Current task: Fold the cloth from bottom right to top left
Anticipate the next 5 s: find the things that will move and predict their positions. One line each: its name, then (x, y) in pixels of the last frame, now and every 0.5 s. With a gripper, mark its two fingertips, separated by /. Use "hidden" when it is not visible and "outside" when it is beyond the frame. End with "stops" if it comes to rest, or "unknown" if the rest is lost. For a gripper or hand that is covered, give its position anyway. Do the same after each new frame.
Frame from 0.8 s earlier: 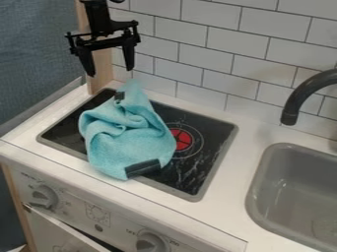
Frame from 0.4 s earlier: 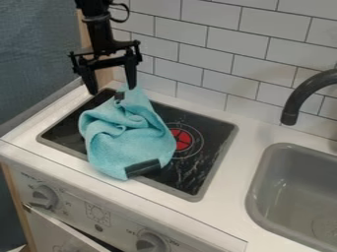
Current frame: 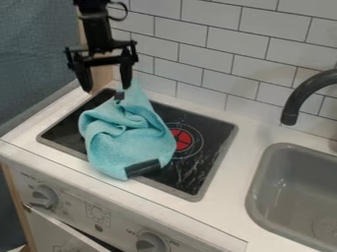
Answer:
turquoise cloth: (126, 135) (126, 135) (126, 135) (126, 135) (126, 135) (126, 135) (127, 135) (129, 131) (133, 125) (137, 119) (134, 116)
black gripper: (88, 92)/(126, 88) (112, 103)/(150, 107) (137, 114)/(174, 126) (139, 135)/(173, 149) (141, 157)/(172, 171) (143, 174)/(169, 188) (148, 175)/(162, 181) (152, 162)/(160, 164) (153, 139)/(161, 141) (155, 117)/(162, 118) (140, 99)/(146, 100)

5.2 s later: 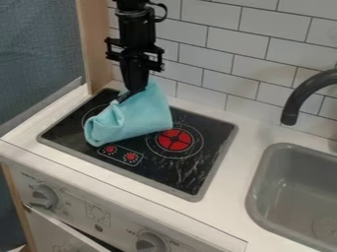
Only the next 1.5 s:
turquoise cloth: (132, 116) (125, 116) stops
black gripper: (132, 92)/(138, 93) (121, 98)/(126, 99) (110, 104)/(122, 106) (101, 101)/(124, 107)

